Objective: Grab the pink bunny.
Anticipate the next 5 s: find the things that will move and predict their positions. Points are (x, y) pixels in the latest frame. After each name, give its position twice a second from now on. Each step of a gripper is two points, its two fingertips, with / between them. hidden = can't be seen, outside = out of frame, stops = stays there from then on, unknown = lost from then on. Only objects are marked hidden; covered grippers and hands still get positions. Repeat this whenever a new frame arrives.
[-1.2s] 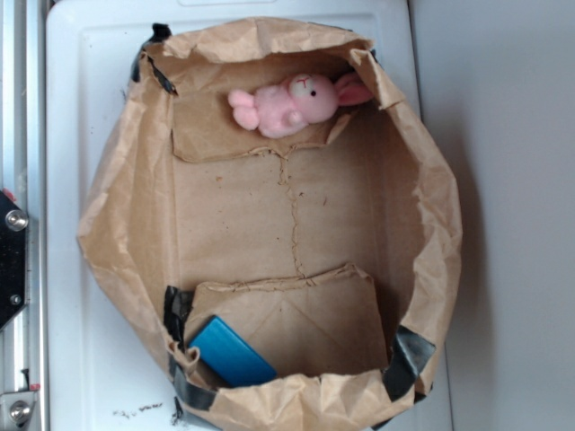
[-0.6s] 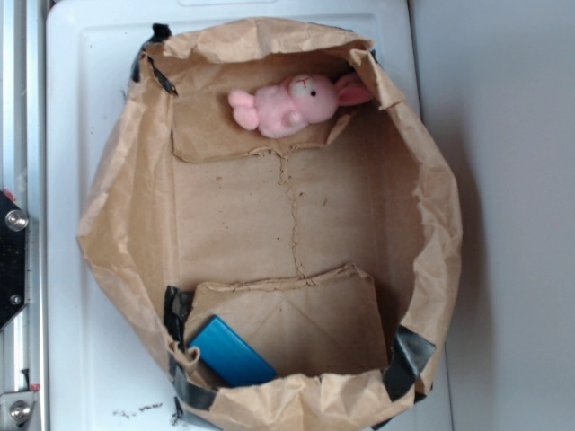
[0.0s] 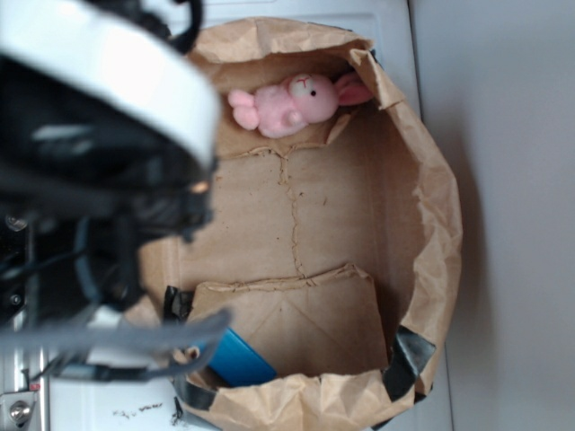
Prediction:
black robot gripper: (106, 316)/(103, 135) (216, 265)/(211, 116) (252, 257)/(247, 115) (271, 260)/(265, 121) (271, 257)/(265, 121) (274, 252)/(267, 125) (268, 215)/(261, 94) (273, 187)/(263, 72) (288, 166)/(275, 58) (311, 157)/(298, 60) (314, 142)/(303, 71)

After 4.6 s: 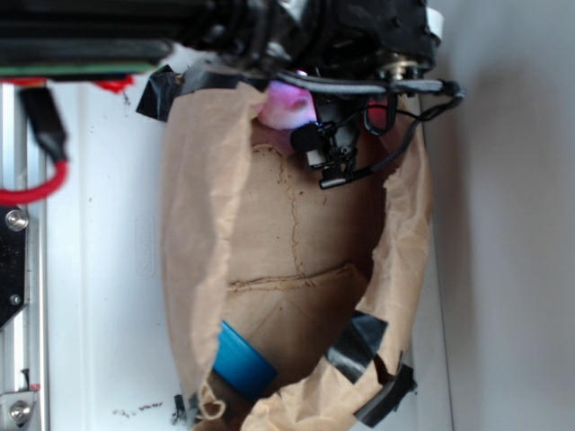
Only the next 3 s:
pink plush bunny: (299, 102) (298, 104) (297, 106) (275, 111) (284, 147) (297, 183) hidden
black robot gripper: (315, 155)/(302, 61) (313, 139)/(303, 73) (311, 123)/(305, 85) (287, 129)/(281, 89) (295, 167)/(290, 124) (307, 212)/(304, 166) (307, 238)/(304, 189)

